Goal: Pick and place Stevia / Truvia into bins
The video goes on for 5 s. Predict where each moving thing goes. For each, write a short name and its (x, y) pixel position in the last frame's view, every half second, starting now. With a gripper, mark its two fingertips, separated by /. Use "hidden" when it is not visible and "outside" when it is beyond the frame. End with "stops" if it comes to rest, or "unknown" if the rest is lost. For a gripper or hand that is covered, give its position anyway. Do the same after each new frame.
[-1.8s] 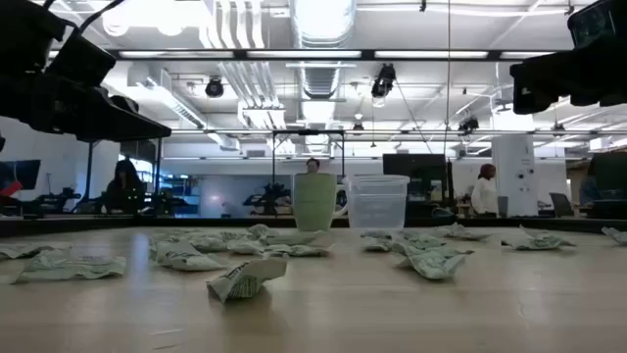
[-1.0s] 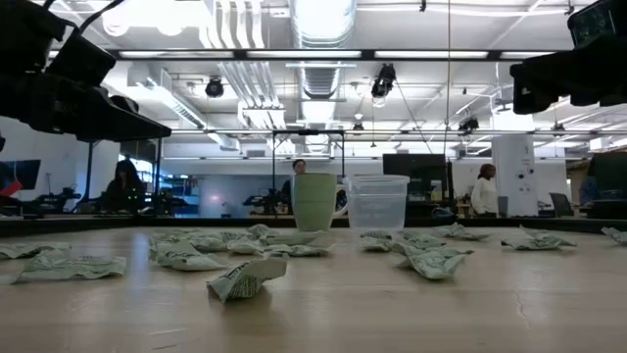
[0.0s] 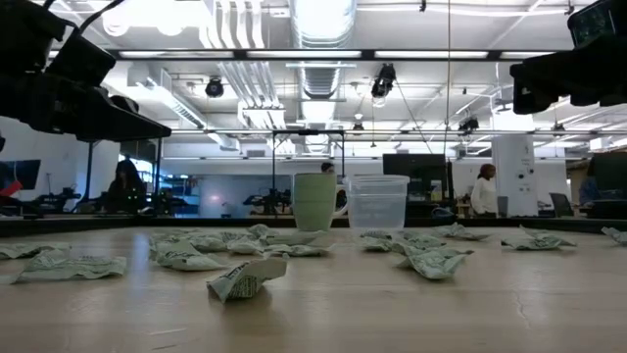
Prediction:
green sweetener packet: (179, 234) (179, 234) (179, 234) (179, 234) (179, 234) (179, 234) (179, 234) (179, 234) (179, 234) (232, 196) (319, 156)
robot's left gripper: (165, 150)/(156, 150) (165, 150)/(156, 150) (166, 150)/(156, 150) (169, 139)/(160, 139) (177, 103)/(170, 98) (178, 134)/(170, 133) (166, 200)/(161, 209) (176, 226)/(172, 236) (175, 240)/(172, 242) (233, 185)/(233, 185) (325, 152)/(325, 152)
robot's right gripper: (520, 65)/(511, 69) (520, 64)/(511, 68) (526, 0)/(518, 5) outside outside outside (518, 11)/(509, 17) (510, 26)/(502, 32) (509, 27)/(501, 34) (501, 46)/(493, 51) (486, 66)/(480, 71)

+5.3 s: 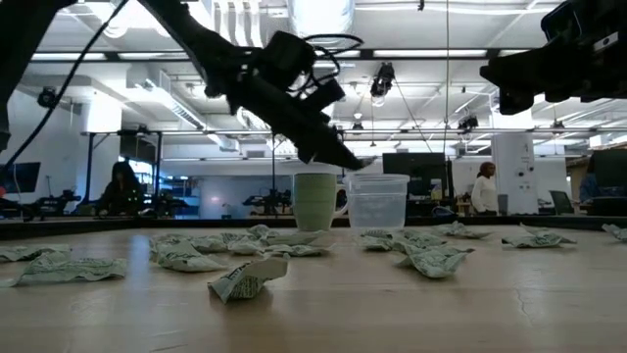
green sweetener packet: (363, 164) (371, 199) (378, 226) stops
green sweetener packet: (449, 230) (449, 230) (449, 230) (449, 230) (449, 230) (449, 230) (454, 230) (455, 225) (432, 179) (407, 171) (389, 203)
robot's left gripper: (358, 167)/(358, 167) (361, 161)/(363, 164) (302, 150)/(296, 152) (232, 135)/(221, 135) (213, 114)/(202, 113) (216, 125)/(205, 125) (217, 133)/(205, 134) (216, 134)/(205, 135) (216, 134)/(205, 135) (218, 136)/(207, 136) (226, 160)/(215, 162)
robot's right gripper: (486, 68)/(480, 73) (487, 84)/(481, 88) (486, 175)/(483, 175) (471, 185)/(470, 183) (460, 220)/(458, 217) (453, 224)/(451, 221) (464, 232)/(460, 229) (464, 232)/(464, 231) (445, 186)/(445, 186) (392, 150)/(392, 149) (380, 159)/(380, 158)

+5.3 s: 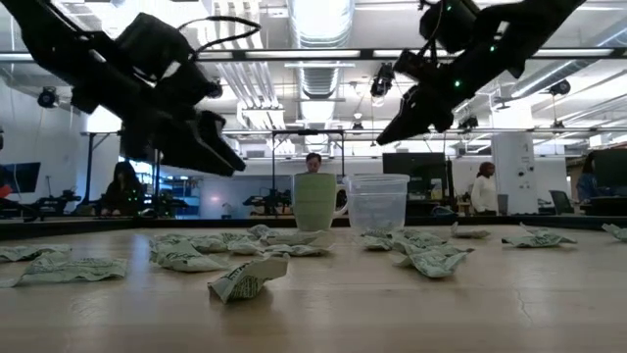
green sweetener packet: (263, 232) (264, 232) (265, 232) (270, 231) (291, 200) (326, 136) (366, 150) (375, 174) (377, 195) (378, 215) (378, 220)
robot's left gripper: (243, 171)/(233, 176) (265, 207)/(254, 217) (268, 228)/(260, 236) (262, 233)/(259, 236) (279, 207)/(279, 207) (322, 135)/(322, 136) (370, 153)/(370, 153) (362, 160)/(366, 164) (322, 132)/(321, 135) (239, 118)/(230, 119) (217, 94)/(207, 92)
robot's right gripper: (379, 142)/(379, 140) (388, 124)/(387, 123) (389, 124)/(388, 123) (391, 126)/(390, 126) (394, 130)/(393, 130) (458, 161)/(458, 159) (468, 163)/(468, 162) (469, 165)/(469, 164) (475, 193)/(472, 195) (467, 205)/(464, 206) (464, 222)/(460, 222)

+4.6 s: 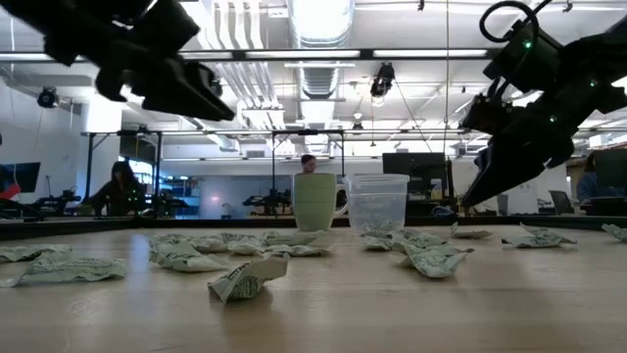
green sweetener packet: (471, 233) (467, 232) (462, 231) (433, 183) (404, 135) (395, 163) (386, 190) (377, 218) stops
green sweetener packet: (178, 239) (178, 239) (178, 239) (178, 239) (178, 239) (178, 239) (178, 239) (178, 239) (215, 205) (252, 171) (299, 136)
robot's left gripper: (230, 117)/(221, 117) (216, 92)/(206, 90) (217, 100)/(207, 99) (217, 100)/(207, 100) (224, 94)/(217, 98) (233, 110)/(227, 118) (227, 160)/(218, 169) (189, 204)/(177, 208) (180, 234)/(170, 237) (197, 216)/(197, 217) (295, 135)/(295, 136)
robot's right gripper: (466, 205)/(463, 206) (461, 226)/(457, 226) (456, 240)/(453, 238) (443, 207)/(443, 207) (394, 136)/(394, 136) (373, 169)/(374, 167) (381, 164)/(381, 161) (397, 142)/(395, 140) (409, 135)/(406, 135) (420, 143)/(417, 143) (464, 170)/(463, 170)

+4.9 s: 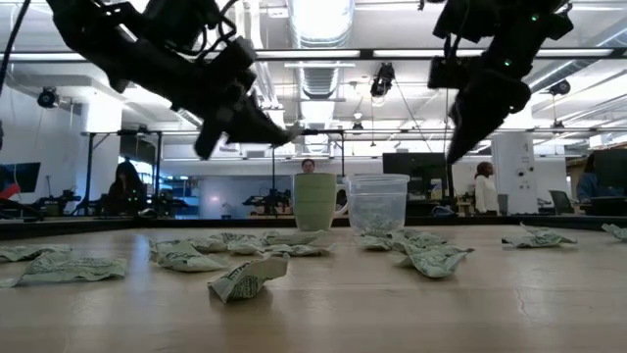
green sweetener packet: (289, 134) (339, 143) (362, 149) (368, 174) (373, 199) (376, 214) stops
green sweetener packet: (537, 232) (537, 232) (537, 232) (537, 232) (537, 232) (536, 233) (537, 231) (467, 177) (420, 160) (382, 155) (383, 190)
robot's left gripper: (286, 140)/(286, 140) (338, 146)/(338, 147) (361, 150)/(361, 151) (360, 146)/(363, 154) (308, 141)/(307, 150) (269, 148)/(265, 155) (252, 167)/(246, 174) (238, 175)/(233, 182) (220, 183)/(215, 189) stops
robot's right gripper: (452, 163)/(450, 163) (496, 196)/(495, 196) (500, 198)/(499, 198) (500, 197)/(498, 197) (533, 216)/(531, 215) (540, 236)/(539, 235) (538, 235)/(538, 235) (460, 181)/(460, 181) (390, 115)/(390, 115) (379, 154)/(379, 154) (378, 161)/(380, 158)

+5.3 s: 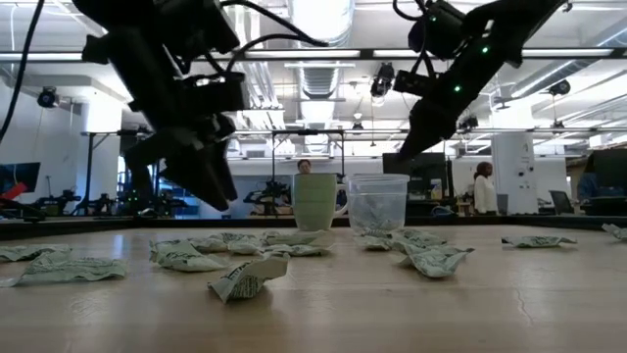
green sweetener packet: (233, 238) (237, 237) (262, 208) (302, 160) (338, 121) (358, 121) (370, 166) (374, 185) (377, 205) stops
robot's left gripper: (232, 197)/(224, 206) (225, 227)/(216, 235) (218, 238)/(216, 239) (269, 196)/(269, 197) (327, 124)/(327, 124) (351, 131)/(351, 132) (360, 171)/(361, 172) (352, 156)/(354, 165) (287, 137)/(288, 142) (265, 147)/(263, 151) (252, 165)/(249, 171)
robot's right gripper: (398, 161)/(399, 159) (426, 144)/(425, 144) (453, 114)/(451, 117) (473, 118)/(471, 122) (482, 149)/(481, 152) (483, 149)/(481, 153) (483, 142)/(480, 145) (497, 152)/(495, 154) (557, 194)/(561, 194) (603, 222)/(610, 222) (614, 227)/(620, 227)

